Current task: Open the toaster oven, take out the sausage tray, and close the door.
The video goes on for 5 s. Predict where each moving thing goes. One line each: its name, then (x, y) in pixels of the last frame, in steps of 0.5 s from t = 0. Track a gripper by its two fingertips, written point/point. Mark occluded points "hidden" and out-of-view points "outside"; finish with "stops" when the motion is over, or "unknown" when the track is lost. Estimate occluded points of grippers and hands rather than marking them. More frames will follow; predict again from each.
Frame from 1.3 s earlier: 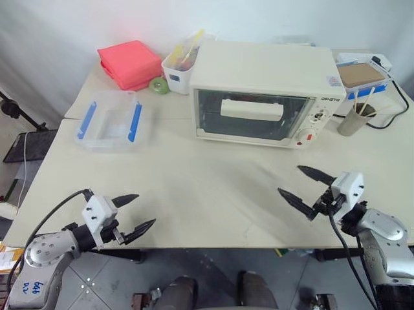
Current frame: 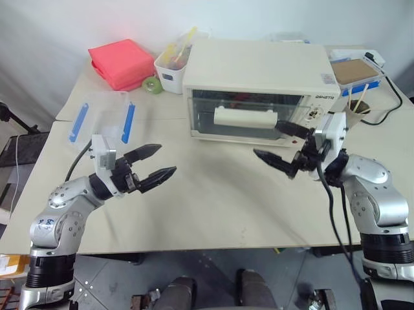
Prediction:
glass oven door with white handle: (245, 119) (242, 132) (242, 146) (237, 158) (234, 161) (231, 162) (226, 163) (220, 163) (214, 164) (217, 164) (220, 163)
metal baking tray: (241, 101) (239, 103) (243, 102) (240, 102) (237, 101) (232, 100) (226, 103) (222, 107) (218, 112) (218, 124) (225, 151)
red sausage: (240, 99) (237, 99) (242, 99) (239, 99) (236, 98) (231, 97) (226, 100) (223, 106) (220, 112) (221, 127) (231, 153)
left gripper: (162, 145)/(177, 167) (175, 112)/(179, 119) (203, 123)/(204, 125) (204, 150)/(205, 153) (186, 161)/(195, 174) (176, 158)/(188, 177) (179, 142)/(192, 160) (185, 120)/(199, 136) (192, 97)/(206, 112) (189, 101)/(199, 115) (163, 124)/(169, 136)
right gripper: (253, 150)/(274, 125) (251, 175)/(271, 145) (265, 202)/(282, 172) (269, 177)/(291, 147) (255, 134)/(274, 111) (240, 113)/(254, 97) (235, 116)/(244, 104) (232, 123)/(236, 115) (228, 130)/(229, 126) (227, 146)/(227, 142) (237, 173)/(235, 168)

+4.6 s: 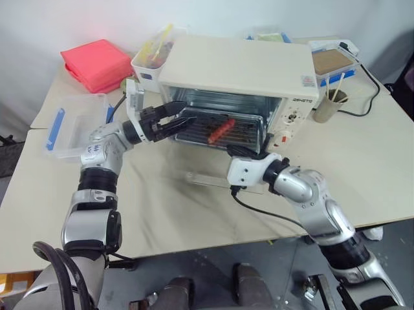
glass oven door with white handle: (218, 163) (220, 163) (220, 163) (221, 163) (218, 164) (219, 165) (222, 163) (229, 136) (232, 119) stops
metal baking tray: (219, 128) (227, 157) (210, 153) (198, 156) (174, 161) (129, 174) (115, 167) (114, 166) (154, 176) (196, 185) (204, 191)
red sausage: (221, 131) (233, 158) (213, 154) (202, 156) (208, 165) (171, 165) (138, 154) (128, 152) (171, 174) (215, 195) (226, 201)
left gripper: (187, 103)/(197, 118) (157, 129)/(162, 140) (168, 150)/(166, 153) (177, 157)/(175, 161) (151, 161)/(150, 165) (112, 181)/(113, 185) (104, 181)/(106, 184) (106, 180)/(109, 184) (139, 184)/(139, 189) (170, 187)/(169, 192) (163, 189)/(166, 195)
right gripper: (227, 150)/(226, 147) (239, 179)/(237, 174) (224, 174)/(223, 170) (215, 174)/(213, 170) (227, 182)/(231, 165) (285, 191)/(286, 188) (271, 177)/(273, 174) (281, 138)/(283, 134) (289, 172)/(294, 156) (294, 219)/(303, 188) (295, 218)/(307, 186)

